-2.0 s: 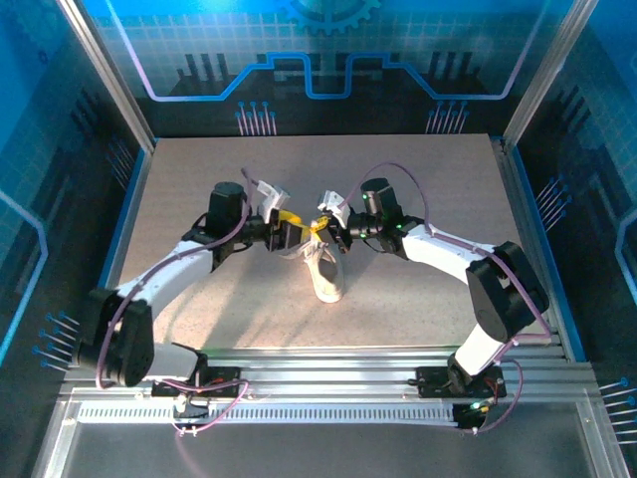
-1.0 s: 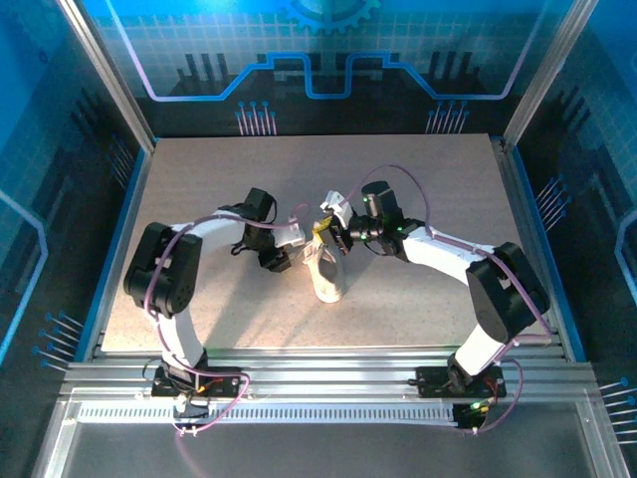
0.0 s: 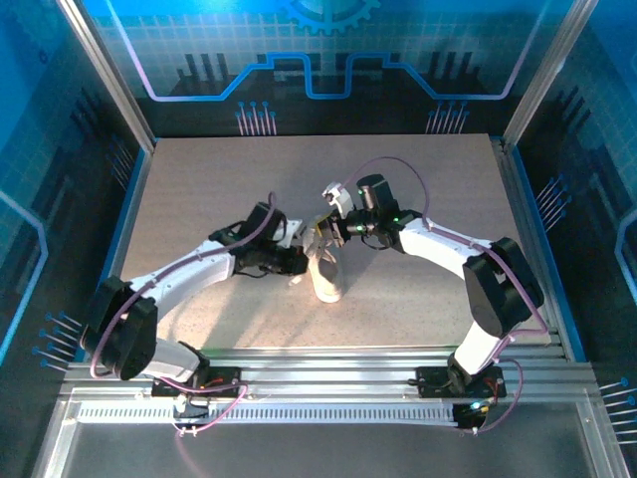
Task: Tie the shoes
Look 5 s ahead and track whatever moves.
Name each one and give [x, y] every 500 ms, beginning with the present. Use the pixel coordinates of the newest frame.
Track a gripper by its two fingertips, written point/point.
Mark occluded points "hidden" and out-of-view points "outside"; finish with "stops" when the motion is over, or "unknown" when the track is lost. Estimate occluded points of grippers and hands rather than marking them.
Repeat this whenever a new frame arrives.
robot's left gripper: [307, 267]/[307, 267] [342, 262]/[342, 262] [331, 258]/[346, 260] [282, 216]/[294, 218] [301, 220]/[311, 222] [304, 216]/[314, 218] [307, 221]/[317, 223] [313, 222]/[317, 222] [312, 222]/[318, 224] [318, 223]/[319, 223] [318, 222]/[318, 222]
robot's right gripper: [316, 226]/[316, 226] [313, 223]/[313, 223] [315, 225]/[315, 225] [311, 228]/[311, 228] [311, 230]/[311, 230] [310, 232]/[310, 232] [310, 233]/[310, 233] [312, 234]/[312, 234] [312, 234]/[312, 234] [314, 232]/[314, 232] [332, 227]/[340, 217]

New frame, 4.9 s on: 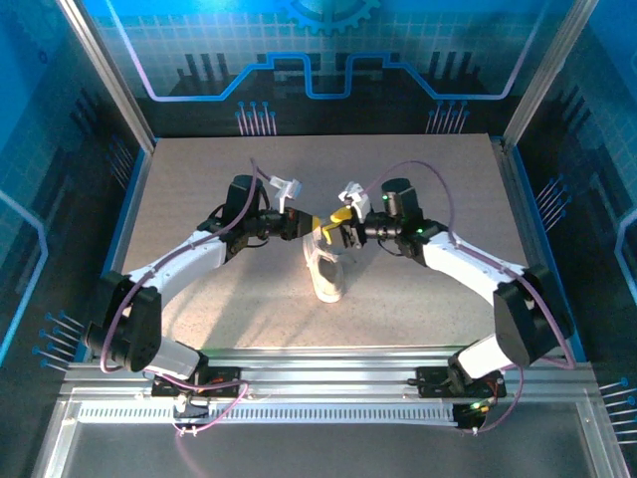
robot's right gripper: [324, 230]/[332, 220] [333, 232]/[341, 226] [325, 231]/[331, 227] [325, 239]/[328, 237] [334, 246]/[336, 243] [329, 256]/[333, 246] [332, 261]/[335, 255] [333, 251]/[333, 250] [323, 244]/[326, 242] [325, 246]/[334, 241] [323, 242]/[333, 236]

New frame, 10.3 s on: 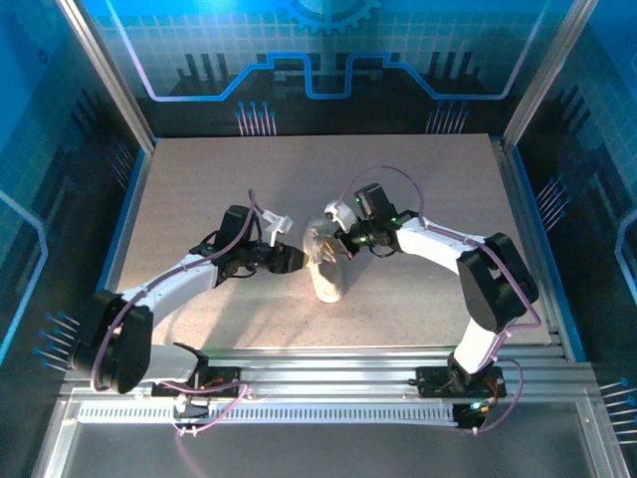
robot's left gripper: [301, 257]/[308, 259] [298, 226]/[309, 241] [316, 224]/[323, 238] [318, 230]/[323, 241] [322, 239]/[323, 242] [322, 244]/[322, 244] [320, 246]/[320, 247] [322, 243]/[322, 243] [322, 237]/[322, 237] [321, 236]/[321, 237] [318, 230]/[325, 241]
robot's right gripper: [328, 244]/[328, 243] [326, 245]/[326, 244] [326, 246]/[326, 245] [325, 247]/[326, 246] [325, 249]/[325, 248] [327, 249]/[327, 248] [330, 243]/[335, 237] [332, 237]/[339, 231] [325, 247]/[331, 239] [330, 245]/[330, 245] [330, 246]/[330, 246]

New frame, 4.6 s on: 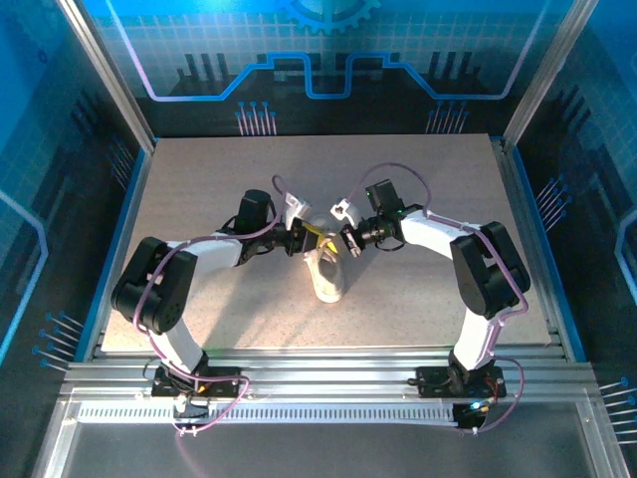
robot's left gripper: [321, 234]/[323, 238] [319, 230]/[325, 241] [324, 238]/[326, 243] [330, 242]/[330, 242] [328, 240]/[328, 240] [326, 238]/[327, 239] [326, 238]/[326, 238] [326, 237]/[327, 238] [309, 225]/[318, 236] [301, 236]/[310, 246] [314, 245]/[319, 251]
robot's right gripper: [330, 245]/[330, 245] [330, 246]/[330, 246] [330, 246]/[330, 246] [340, 233]/[346, 226] [340, 226]/[346, 224] [331, 235]/[336, 234] [329, 239]/[334, 238] [331, 238]/[331, 238] stops

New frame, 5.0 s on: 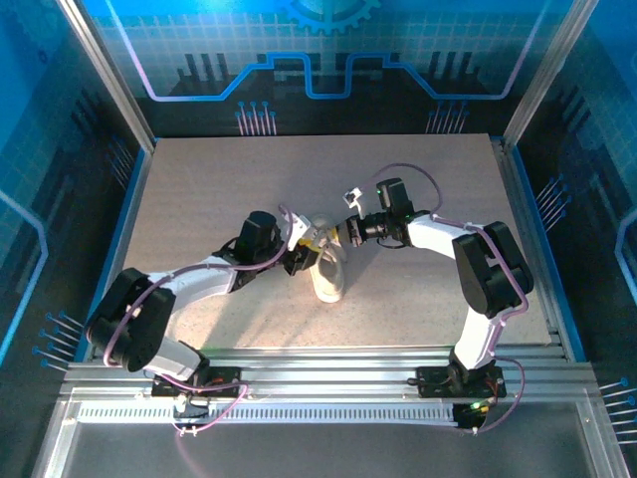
robot's left gripper: [313, 245]/[319, 252] [320, 261]/[320, 261] [317, 276]/[317, 276] [323, 282]/[323, 282] [325, 270]/[336, 283] [302, 227]/[316, 238] [297, 206]/[309, 210] [296, 207]/[307, 211] [300, 206]/[308, 218] [308, 207]/[310, 225] [324, 216]/[321, 233]
robot's right gripper: [333, 233]/[333, 233] [333, 231]/[333, 231] [330, 228]/[330, 228] [326, 226]/[326, 226] [322, 225]/[328, 223] [336, 213]/[349, 211] [315, 268]/[333, 259] [330, 270]/[335, 267] [337, 257]/[338, 256] [340, 264]/[341, 263] [343, 264]/[343, 264]

